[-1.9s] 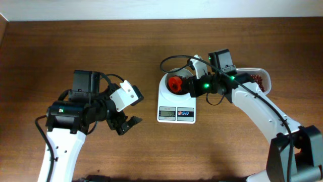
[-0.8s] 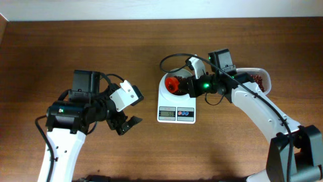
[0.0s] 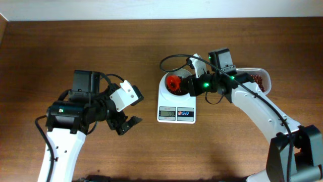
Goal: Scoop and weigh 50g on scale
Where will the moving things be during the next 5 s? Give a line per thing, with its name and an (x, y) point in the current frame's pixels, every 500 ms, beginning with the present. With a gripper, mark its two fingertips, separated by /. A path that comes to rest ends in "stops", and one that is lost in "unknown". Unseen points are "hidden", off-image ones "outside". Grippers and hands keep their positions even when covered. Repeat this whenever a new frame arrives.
red measuring scoop: (182, 83) (181, 84) (180, 84) (180, 81) (187, 80) (190, 79) (190, 80) (191, 79) (188, 79) (190, 78) (219, 72)
robot's right gripper: (181, 85)/(181, 85) (179, 85)/(180, 85) (178, 86)/(178, 86) (180, 82)/(180, 82) (193, 77)/(193, 77) (190, 79)/(190, 79) (189, 81)/(189, 81) (191, 80)/(191, 80) (187, 80)/(187, 80) (191, 78)/(191, 78) (216, 74)/(216, 74)

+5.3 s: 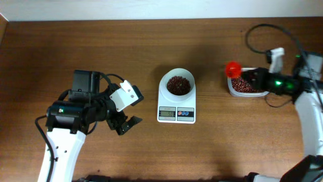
red measuring scoop: (243, 73) (265, 79) hidden hidden (244, 128) (233, 133) (236, 133) (238, 132) (238, 133) (241, 136) (239, 137)
robot's right gripper: (242, 75)/(242, 75) (261, 80)/(262, 80) (260, 78)/(260, 78) (264, 97)/(264, 97) (238, 125)/(238, 125) (226, 132)/(226, 132) (241, 128)/(242, 128) (235, 132)/(237, 134) (235, 130)/(241, 138) (240, 135)/(241, 137) (237, 138)/(240, 144)

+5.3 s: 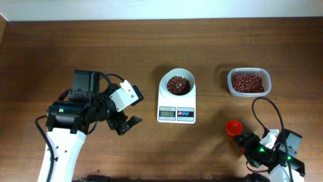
robot's right gripper: (235, 137)/(243, 149) (229, 130)/(241, 145) (240, 119)/(245, 125) (239, 127)/(239, 127) (214, 127)/(214, 127) (213, 123)/(214, 118) (212, 122)/(215, 119) (199, 141)/(202, 130) (199, 156)/(205, 134) (204, 155)/(217, 130) (213, 137)/(235, 121)

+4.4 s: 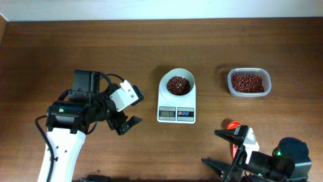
robot's right gripper: (203, 158)/(215, 132) (211, 139)/(232, 122) (223, 130)/(249, 118) (235, 138)/(265, 128) (237, 139)/(267, 131) (241, 128)/(274, 123) (233, 116)/(263, 111) (238, 108)/(267, 105) (237, 110)/(265, 108) stops

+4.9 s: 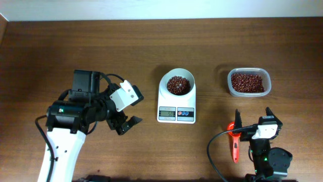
robot's left gripper: (127, 96)/(141, 120) (127, 96)/(141, 120) (124, 98)/(139, 124) (121, 111)/(142, 138) (110, 112)/(135, 128) (103, 108)/(130, 117) (96, 109)/(123, 113) (94, 109)/(122, 113) stops

